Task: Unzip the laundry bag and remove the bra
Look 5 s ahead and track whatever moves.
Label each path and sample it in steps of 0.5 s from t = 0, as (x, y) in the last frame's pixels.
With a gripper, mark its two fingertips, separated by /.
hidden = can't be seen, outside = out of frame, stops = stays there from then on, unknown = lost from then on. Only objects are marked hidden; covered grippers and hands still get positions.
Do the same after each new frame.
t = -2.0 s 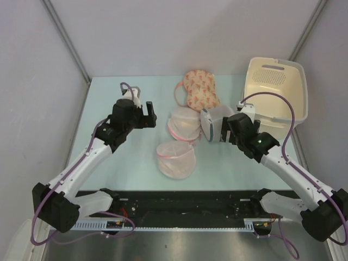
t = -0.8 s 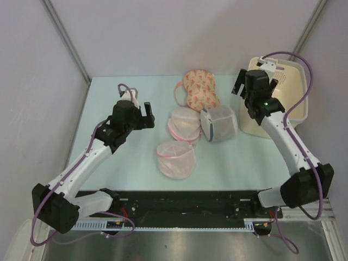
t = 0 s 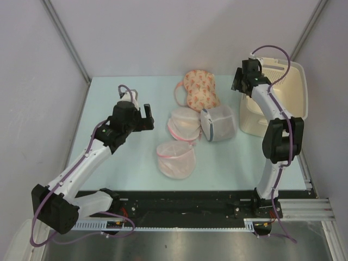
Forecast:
white mesh laundry bag with grey zipper: (219, 123) (219, 123) (219, 123) (219, 123) (219, 123) (219, 123) (219, 123) (219, 123) (219, 123) (215, 127) (204, 142)
robot's left gripper: (134, 121)/(153, 120) (131, 121)/(150, 120) (130, 122)/(149, 120) (129, 123)/(149, 121) (130, 123)/(150, 122) (134, 124)/(153, 123) (137, 123)/(155, 122) (135, 122)/(153, 121) (139, 123)/(157, 123) (150, 118)/(166, 121) (175, 115)/(183, 128)
robot's right gripper: (237, 88)/(251, 91) (237, 88)/(253, 90) (237, 86)/(253, 88) (243, 88)/(244, 88) (230, 90)/(248, 89) (214, 93)/(235, 91) (199, 123)/(217, 121) (207, 122)/(222, 121) (205, 126)/(218, 124) (208, 126)/(208, 126) (203, 138)/(203, 138)

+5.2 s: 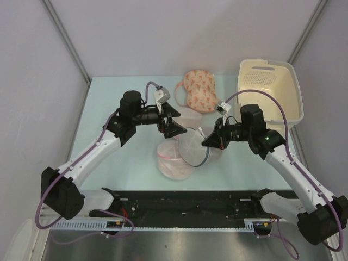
white mesh laundry bag with grey zipper: (200, 147) (198, 150) (198, 148) (200, 142) (196, 140) (189, 137) (187, 137) (187, 138) (187, 139) (188, 139) (189, 140)
robot's left gripper: (181, 116)/(187, 130) (195, 128)/(196, 142) (201, 142)/(201, 144) (204, 135)/(204, 142) (205, 137)/(205, 138) (193, 132)/(193, 133) (192, 149)/(192, 149) (192, 149)/(192, 149) (192, 150)/(192, 150) (193, 151)/(193, 151) (194, 154)/(194, 154)
robot's right gripper: (203, 143)/(203, 143) (201, 148)/(201, 148) (205, 143)/(205, 143) (210, 135)/(210, 135) (212, 135)/(212, 135) (219, 122)/(227, 118) (199, 134)/(205, 132) (196, 145)/(197, 145) (191, 142)/(192, 141) (195, 141)/(202, 139) (197, 150)/(204, 146)

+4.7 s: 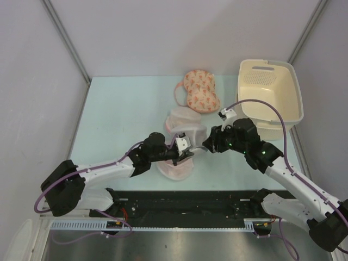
white mesh laundry bag with grey zipper: (189, 140) (190, 140) (193, 140) (195, 139) (200, 140) (200, 141) (201, 143) (201, 151) (194, 149) (186, 151) (182, 152)
robot's left gripper: (194, 153)/(194, 153) (193, 155)/(193, 155) (194, 137)/(200, 155) (184, 124)/(197, 140) (181, 133)/(195, 147) (192, 138)/(202, 149) (197, 135)/(205, 144) (195, 136)/(195, 136) (187, 132)/(187, 132) (181, 130)/(181, 130) (181, 132)/(181, 132)
robot's right gripper: (203, 143)/(210, 140) (196, 152)/(199, 150) (203, 145)/(203, 145) (201, 134)/(201, 134) (202, 128)/(202, 128) (205, 132)/(205, 132) (206, 133)/(206, 133) (213, 124)/(224, 131) (221, 126)/(232, 123) (210, 136)/(220, 125) (198, 143)/(206, 129)

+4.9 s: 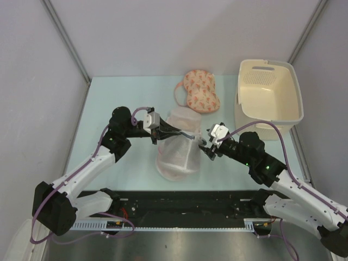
white mesh laundry bag with grey zipper: (181, 153) (187, 150) (192, 151) (192, 152) (191, 155) (194, 156) (197, 155) stops
robot's left gripper: (181, 132)/(181, 132) (180, 129)/(180, 131) (188, 107)/(192, 131) (200, 125)/(202, 145) (203, 136)/(203, 136) (199, 135)/(199, 135) stops
robot's right gripper: (198, 145)/(206, 130) (201, 134)/(201, 134) (206, 137)/(206, 137) (207, 139)/(207, 139) (212, 141)/(222, 129) (214, 129)/(217, 128) (207, 135)/(214, 135) (202, 134)/(208, 135) (202, 136)/(207, 137) (201, 135)/(202, 135) (204, 135)/(204, 135)

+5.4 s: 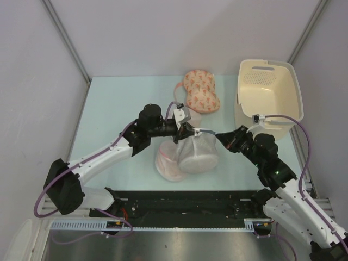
white mesh laundry bag with grey zipper: (198, 152) (192, 153) (191, 156) (192, 159) (191, 160) (193, 158) (198, 146) (198, 150) (203, 154) (206, 156) (203, 162)
robot's left gripper: (198, 132)/(198, 132) (195, 134)/(195, 134) (192, 135)/(192, 135) (194, 137)/(194, 137) (195, 138)/(195, 138) (195, 136)/(195, 137) (191, 112)/(198, 130) (195, 115)/(200, 135) (208, 130)/(208, 134) (207, 142)/(207, 142) (200, 141)/(200, 141)
robot's right gripper: (217, 134)/(217, 134) (212, 144)/(212, 144) (203, 150)/(207, 151) (220, 145)/(231, 140) (214, 155)/(222, 143) (206, 147)/(206, 147) (212, 134)/(212, 134) (212, 137)/(212, 137) (211, 138)/(211, 138) (223, 128)/(242, 124) (221, 149)/(233, 149)

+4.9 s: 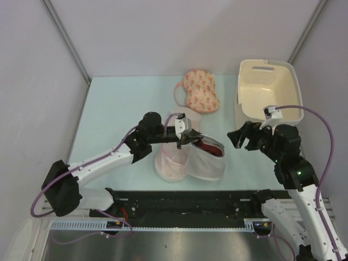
white mesh laundry bag with grey zipper: (206, 158) (198, 167) (200, 166) (217, 159) (217, 159) (217, 159) (218, 160) (220, 163) (220, 165) (210, 157) (208, 158)
robot's left gripper: (204, 137)/(204, 137) (195, 147)/(195, 147) (194, 147)/(194, 147) (201, 130)/(205, 151) (210, 134)/(219, 151) (211, 143)/(219, 157) (216, 141)/(223, 150) (217, 149)/(217, 149) (215, 148)/(215, 148) (207, 136)/(207, 136) (207, 137)/(207, 137)
robot's right gripper: (228, 133)/(243, 133) (214, 156)/(224, 155) (208, 157)/(208, 157) (222, 146)/(222, 146) (226, 146)/(226, 146) (228, 147)/(228, 147) (228, 147)/(228, 147) (224, 143)/(239, 145) (231, 140)/(246, 141) (234, 129)/(240, 133) (224, 147)/(229, 147)

